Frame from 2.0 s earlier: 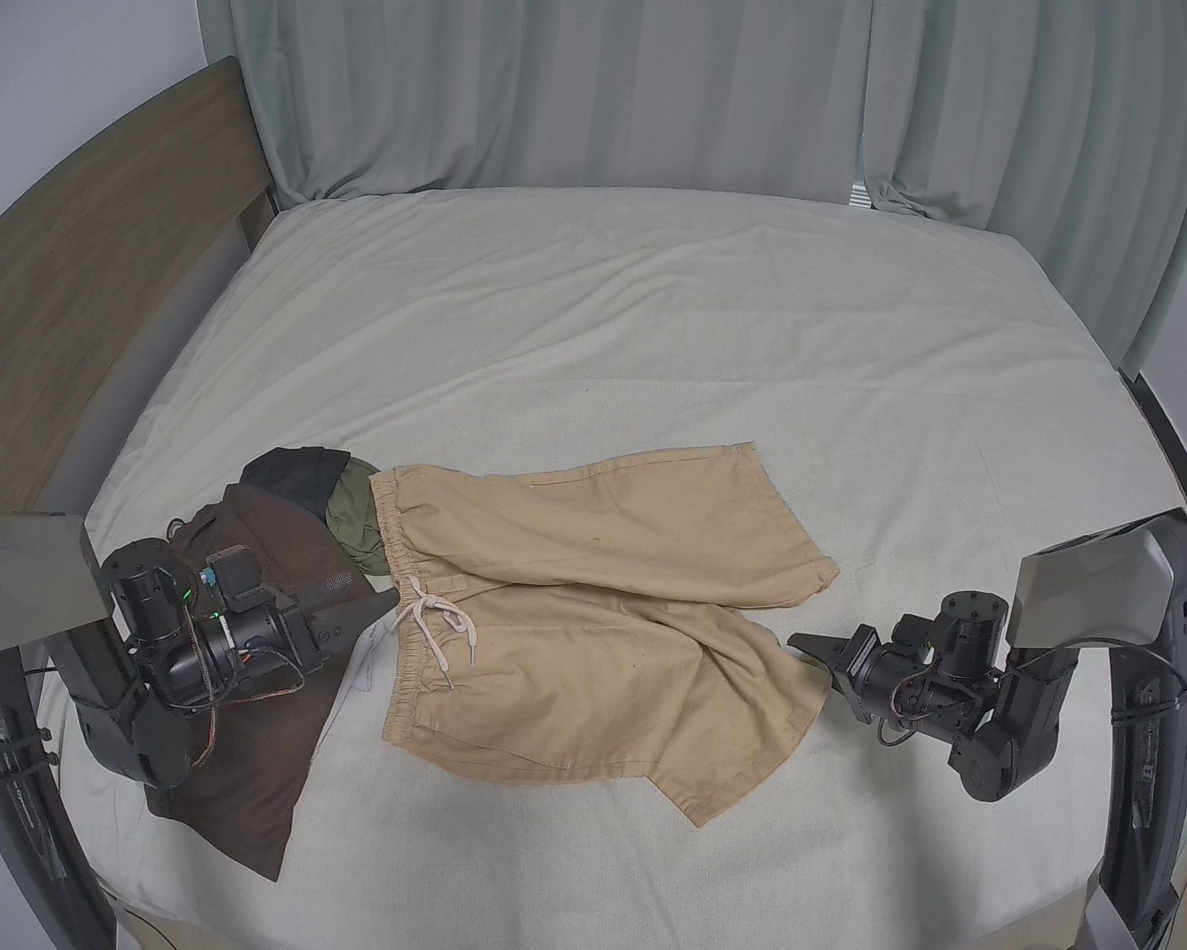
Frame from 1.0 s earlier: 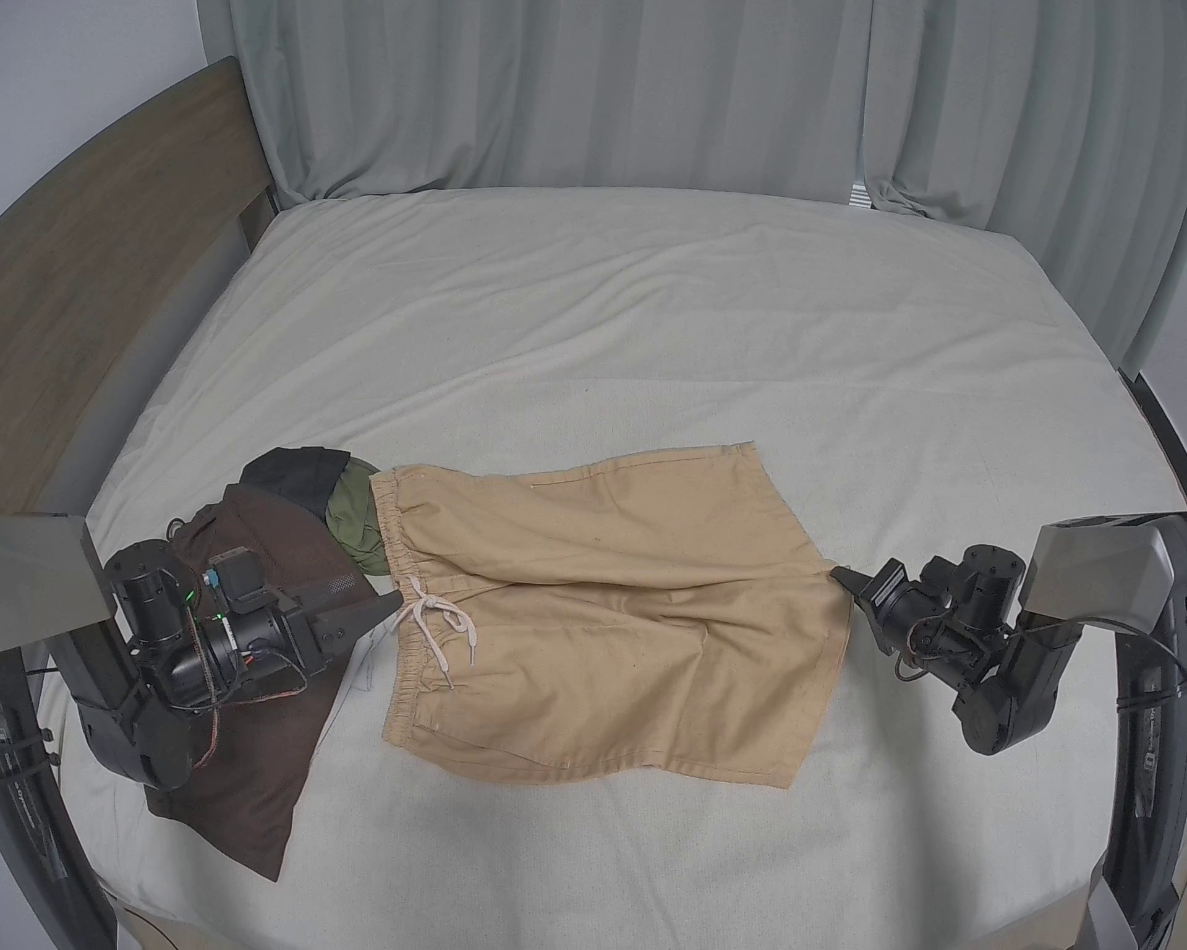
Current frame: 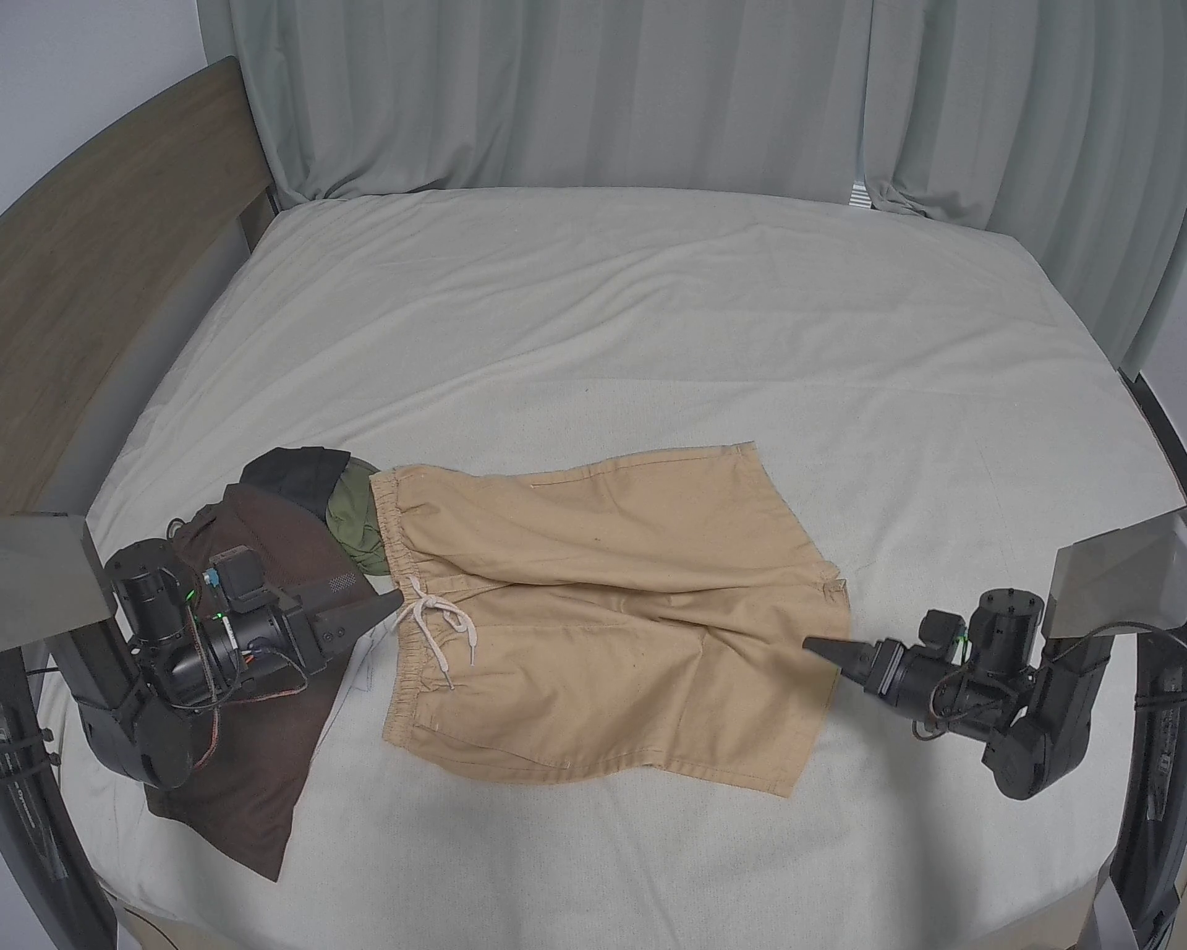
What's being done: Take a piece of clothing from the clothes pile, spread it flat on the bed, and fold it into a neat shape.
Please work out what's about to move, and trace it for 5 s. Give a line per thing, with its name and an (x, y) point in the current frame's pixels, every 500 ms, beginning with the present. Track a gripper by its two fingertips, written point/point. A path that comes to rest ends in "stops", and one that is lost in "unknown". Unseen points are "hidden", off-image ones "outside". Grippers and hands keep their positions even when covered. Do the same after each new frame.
robot's left gripper: (353, 575)/(397, 595) (353, 574)/(397, 594) (352, 574)/(396, 593) (353, 580)/(397, 599) (352, 601)/(396, 617) (356, 655)/(396, 670) (366, 694)/(406, 704) (375, 716)/(417, 721) (409, 725)/(412, 725) (403, 729)/(407, 730) (383, 749)/(387, 749)
robot's right gripper: (810, 634)/(846, 660) (780, 724)/(822, 734) (752, 762)/(798, 767) (778, 770)/(781, 770) (827, 752)/(829, 753) (838, 752)/(840, 752) (837, 751)/(839, 751) (837, 749)/(839, 750) (838, 749)/(840, 749) (843, 758)/(845, 758) (850, 783)/(853, 783)

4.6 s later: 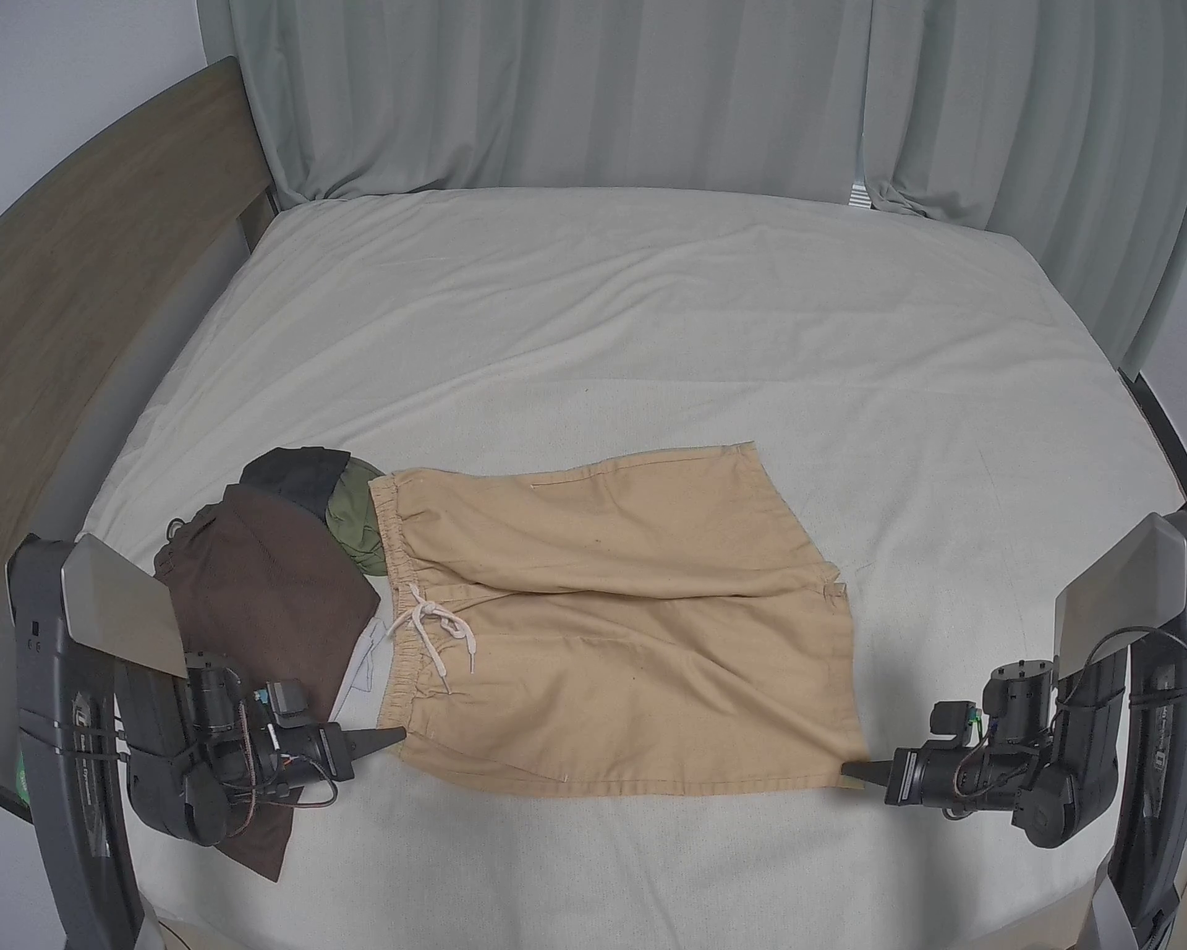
tan drawstring shorts: (616, 629) (616, 639) (616, 649) (616, 651) (616, 651) (616, 651) (616, 651) (617, 655) (619, 660) stops
robot's left gripper: (399, 731)/(403, 731) (382, 757)/(385, 758) (376, 763)/(385, 763) (365, 762)/(404, 764) (372, 773)/(411, 775) (386, 771)/(406, 773) (395, 772)/(398, 773) (393, 770)/(396, 770) (393, 776)/(396, 776) (396, 813)/(399, 814) (390, 807)/(393, 808)
robot's right gripper: (846, 764)/(848, 764) (849, 786)/(852, 786) (848, 790)/(850, 790) (821, 796)/(870, 790) (821, 796)/(869, 790) (821, 797)/(869, 791) (814, 810)/(863, 799) (836, 803)/(839, 802) (848, 805)/(851, 805) (851, 807)/(854, 806) (859, 821)/(862, 820)

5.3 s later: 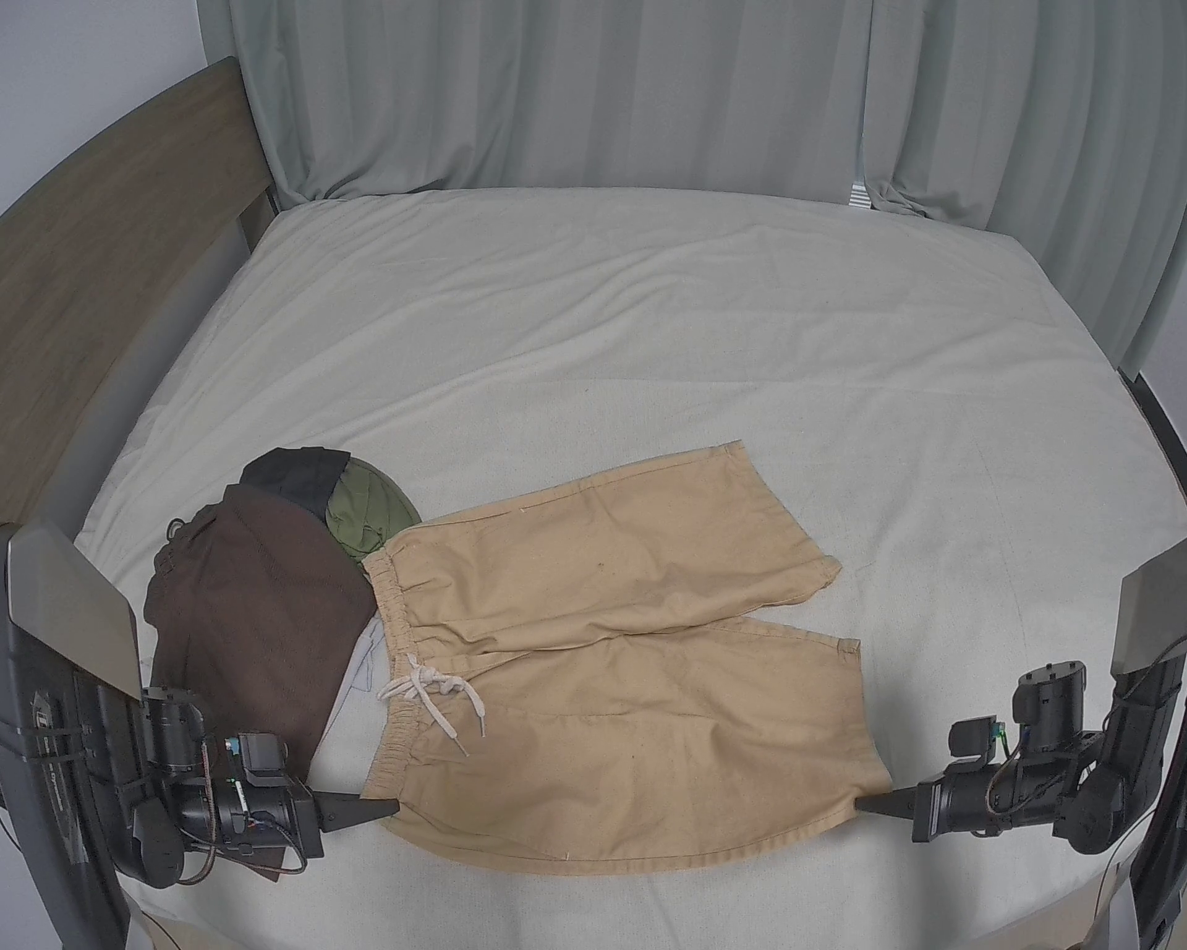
tan drawstring shorts: (619, 670) (618, 659) (618, 651) (616, 636) (614, 600) (620, 581) (627, 568) (631, 560) (629, 553) (621, 560) (614, 564)
robot's left gripper: (392, 804)/(395, 806) (384, 762)/(386, 763) (381, 741)/(384, 742) (376, 713)/(378, 713) (369, 684)/(371, 683) (368, 659)/(370, 657) (363, 616)/(365, 613) (361, 614)/(363, 611) (356, 603)/(358, 600) (364, 601)/(366, 598) (377, 594)/(379, 592)
robot's right gripper: (860, 802)/(863, 801) (865, 738)/(867, 737) (872, 723)/(874, 722) (880, 671)/(882, 671) (881, 576)/(883, 576) (873, 493)/(875, 494) (854, 461)/(856, 462) (839, 418)/(841, 420) (825, 400)/(827, 401) (796, 408)/(798, 410) (778, 416)/(780, 418)

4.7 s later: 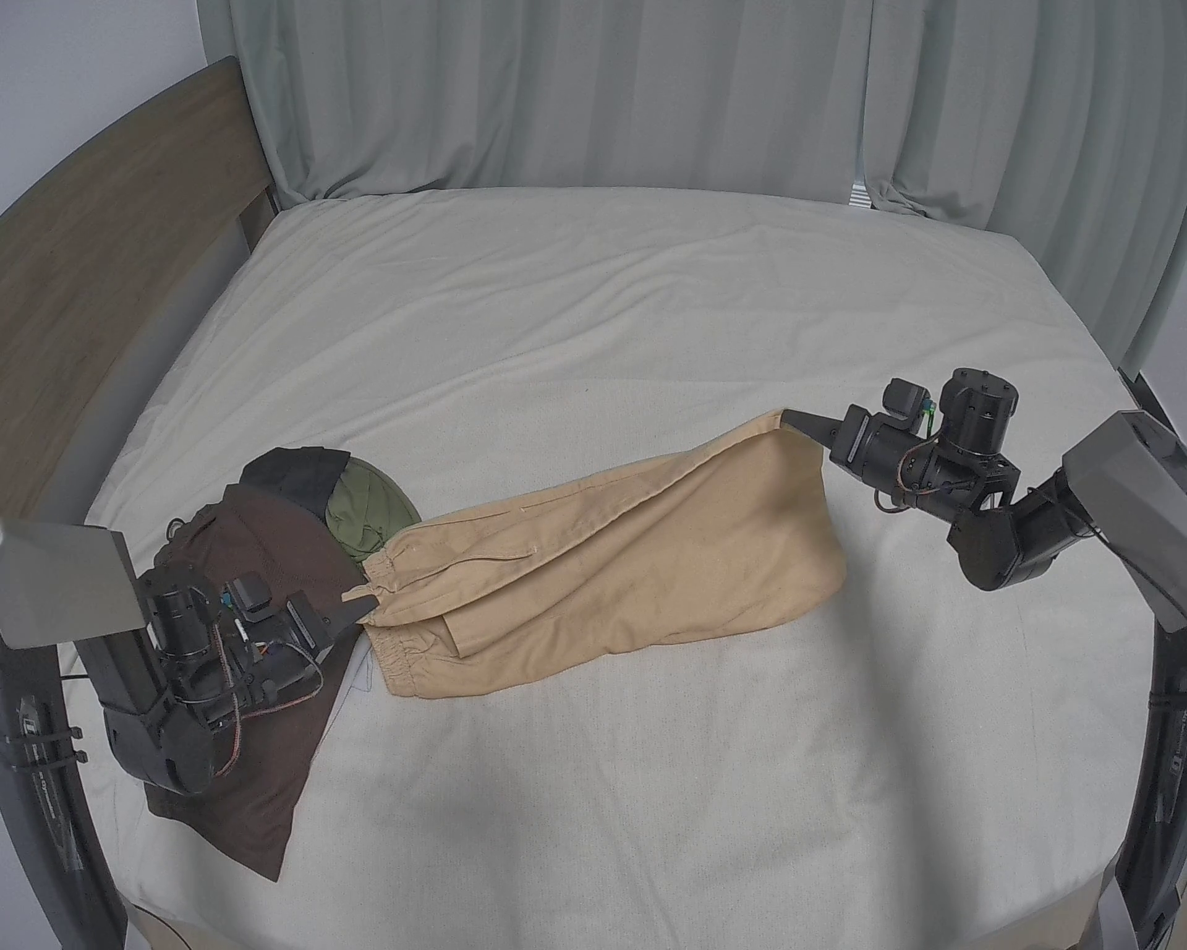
tan drawstring shorts: (618, 562) (611, 564) (605, 567) (601, 568) (601, 568) (601, 568) (601, 568) (601, 569) (605, 574) (614, 584) (628, 599)
robot's left gripper: (369, 603)/(371, 600) (380, 594)/(382, 591) (355, 590)/(385, 554) (342, 572)/(373, 536) (325, 565)/(374, 560) (329, 587)/(383, 594) (336, 588)/(391, 597) (344, 592)/(399, 601) (344, 591)/(399, 601) (342, 590)/(397, 599) (332, 584)/(387, 590)
robot's right gripper: (787, 412)/(790, 414) (772, 418)/(774, 419) (752, 414)/(789, 435) (780, 504)/(815, 521) (781, 595)/(819, 600) (758, 621)/(802, 627) (720, 608)/(767, 623) (704, 576)/(747, 600) (722, 596)/(724, 597) (728, 599)/(730, 600) (758, 627)/(761, 628)

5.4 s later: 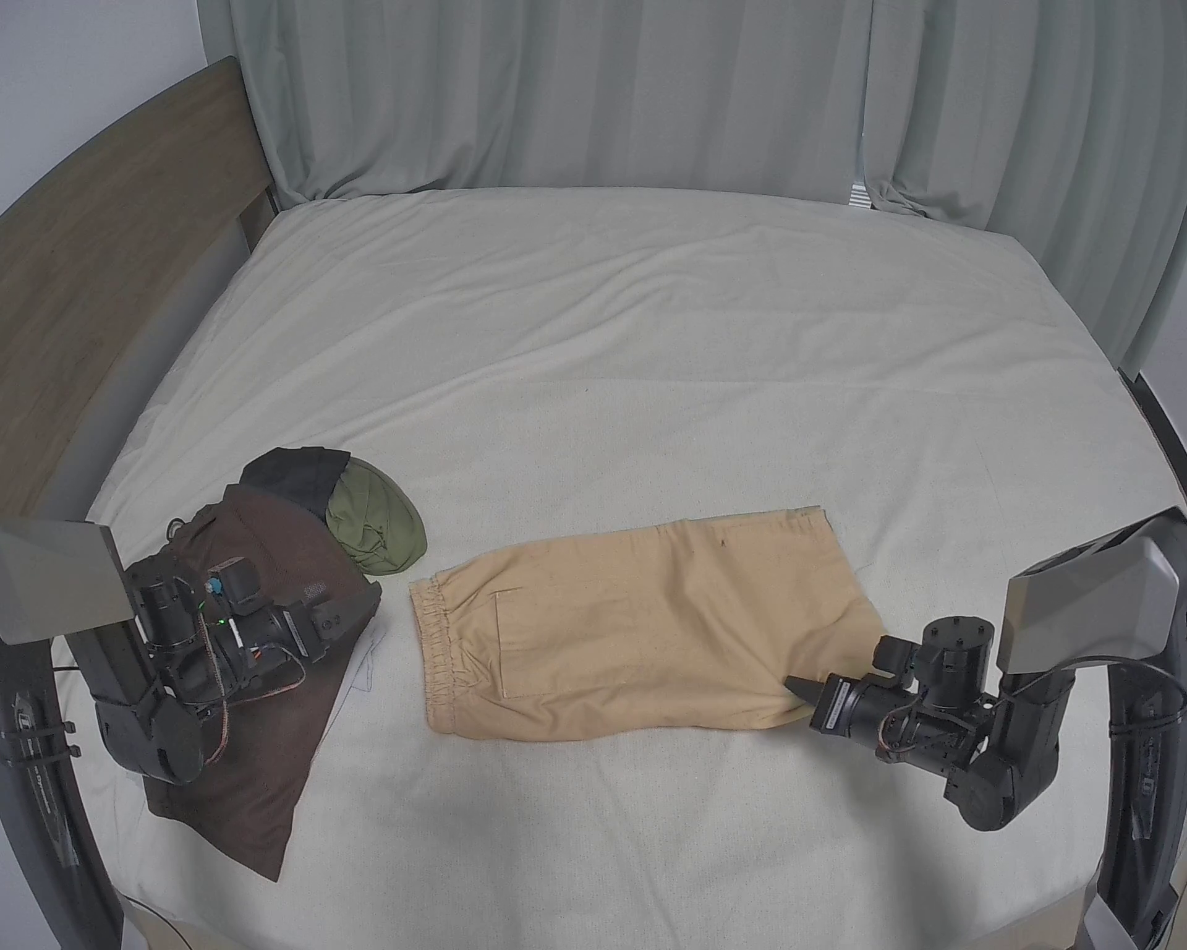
tan drawstring shorts: (655, 629) (671, 648) stops
robot's left gripper: (323, 583)/(375, 587) (341, 593)/(384, 606) (353, 604)/(391, 627) (358, 615)/(397, 640) (361, 620)/(401, 645) (365, 621)/(406, 648) (383, 637)/(424, 665) (412, 669)/(457, 693) (435, 678)/(482, 687) (468, 665)/(519, 654) (487, 670)/(496, 668)
robot's right gripper: (789, 675)/(793, 676) (811, 695)/(814, 695) (795, 702)/(830, 706) (774, 777)/(831, 769) (777, 780)/(823, 752) (870, 673)/(885, 620) (904, 621)/(915, 565) (905, 617)/(917, 562) (901, 620)/(914, 566) stops

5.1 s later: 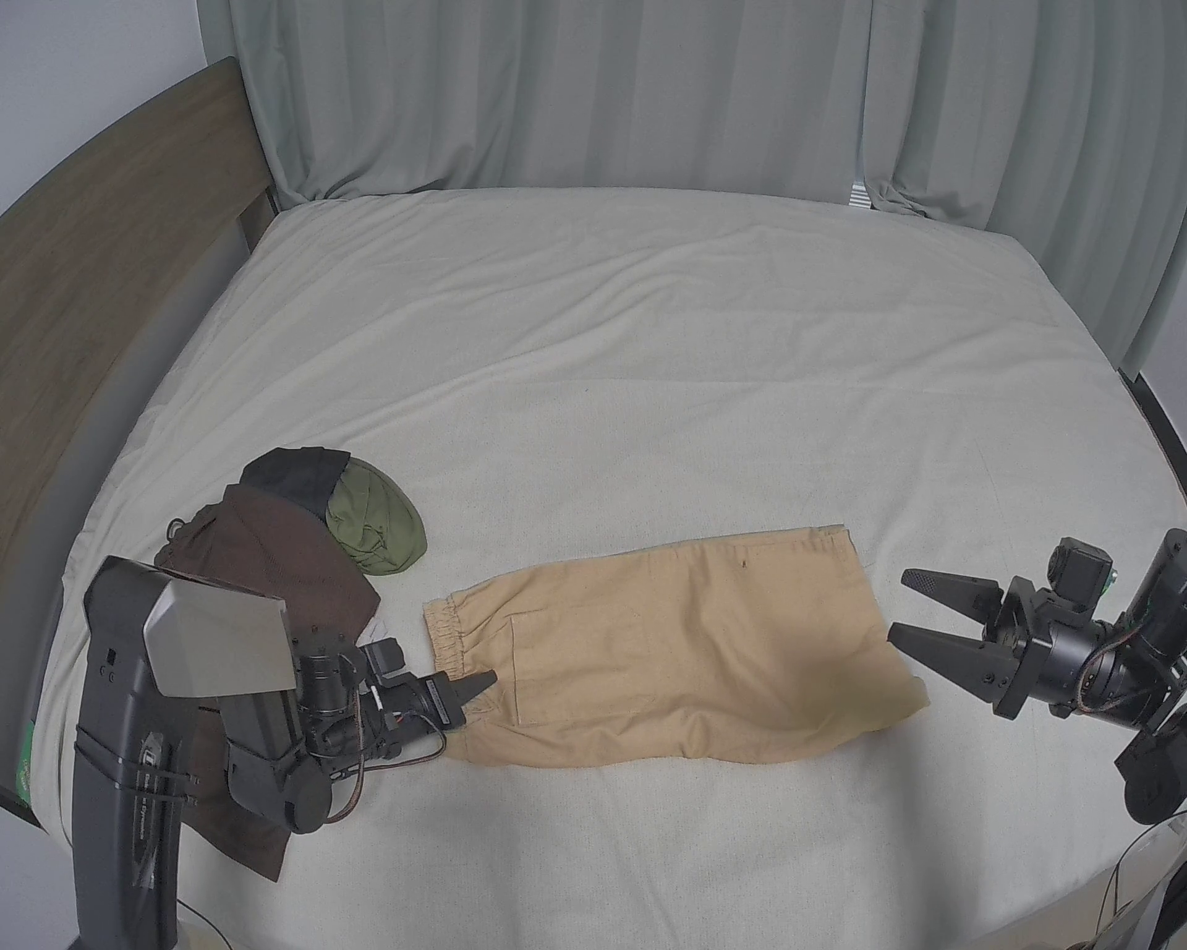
tan drawstring shorts: (668, 653) (653, 662) (621, 668) (588, 674) (563, 678) (550, 681) (566, 680) (590, 680) (614, 679) (640, 679) (651, 679)
robot's left gripper: (486, 676)/(493, 675) (465, 682)/(471, 680) (423, 668)/(428, 666) (394, 666)/(398, 663) (347, 660)/(349, 658) (343, 651)/(345, 649) (410, 634)/(413, 633) (469, 623)/(474, 622) (527, 623)/(533, 623) (582, 627)/(587, 625) (619, 622)/(625, 620)
robot's right gripper: (896, 625)/(910, 571) (888, 635)/(903, 582) (852, 669)/(875, 610) (841, 684)/(866, 625) (840, 686)/(864, 627) (839, 687)/(863, 627) (841, 682)/(866, 624) (843, 679)/(867, 621) (848, 673)/(873, 617) (858, 655)/(883, 605) (870, 631)/(894, 589)

